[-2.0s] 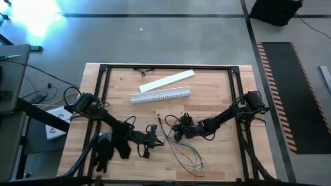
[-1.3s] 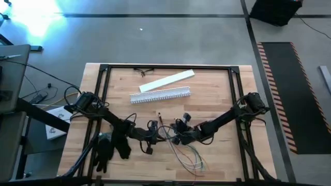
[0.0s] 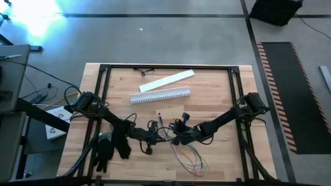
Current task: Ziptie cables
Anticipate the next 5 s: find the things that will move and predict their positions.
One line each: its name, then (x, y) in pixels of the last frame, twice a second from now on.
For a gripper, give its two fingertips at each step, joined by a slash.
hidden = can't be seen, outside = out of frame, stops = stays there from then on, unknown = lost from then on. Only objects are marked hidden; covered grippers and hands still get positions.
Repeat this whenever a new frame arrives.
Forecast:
black zip tie: (168, 135) (168, 134) (168, 132) (169, 129) (169, 128) (169, 126) (168, 126) (169, 125) (168, 127) stops
right gripper: (169, 127)/(170, 139) (169, 125)/(170, 136) (169, 120)/(170, 127) (170, 118)/(171, 121) (170, 118)/(172, 120) (170, 119)/(171, 121) (168, 119)/(169, 121) (169, 119)/(170, 121) (167, 118)/(171, 121) (168, 121)/(173, 124) (169, 123)/(174, 128)

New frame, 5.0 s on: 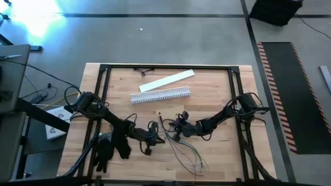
right gripper: (169, 123)/(174, 128) (169, 126)/(173, 131) (169, 127)/(171, 133) stops

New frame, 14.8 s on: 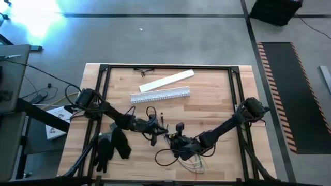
black zip tie: (167, 132) (167, 131) (167, 131) (166, 132) (165, 134) (165, 136) (165, 138) (165, 141) (165, 143) (164, 149) (162, 154)
right gripper: (165, 135)/(168, 138) (166, 137)/(169, 141) (165, 133)/(167, 137) (165, 137)/(166, 140) (166, 146)/(165, 148) (164, 143)/(165, 144) (163, 141)/(165, 143) (163, 146)/(164, 149) (164, 151)/(164, 155) (167, 147)/(168, 151) (170, 139)/(171, 143)

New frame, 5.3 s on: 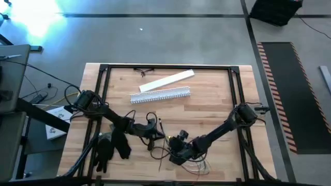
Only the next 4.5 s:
multicolored cable bundle: (183, 153) (182, 152) (181, 150) (181, 149) (180, 149) (180, 148) stops
right gripper: (169, 137)/(170, 141) (167, 135)/(168, 138) (165, 131)/(165, 139) (168, 134)/(168, 142) (170, 137)/(169, 144) (168, 135)/(167, 142) (165, 134)/(164, 141) (166, 141)/(165, 149) (171, 144)/(171, 153) (176, 141)/(176, 151)

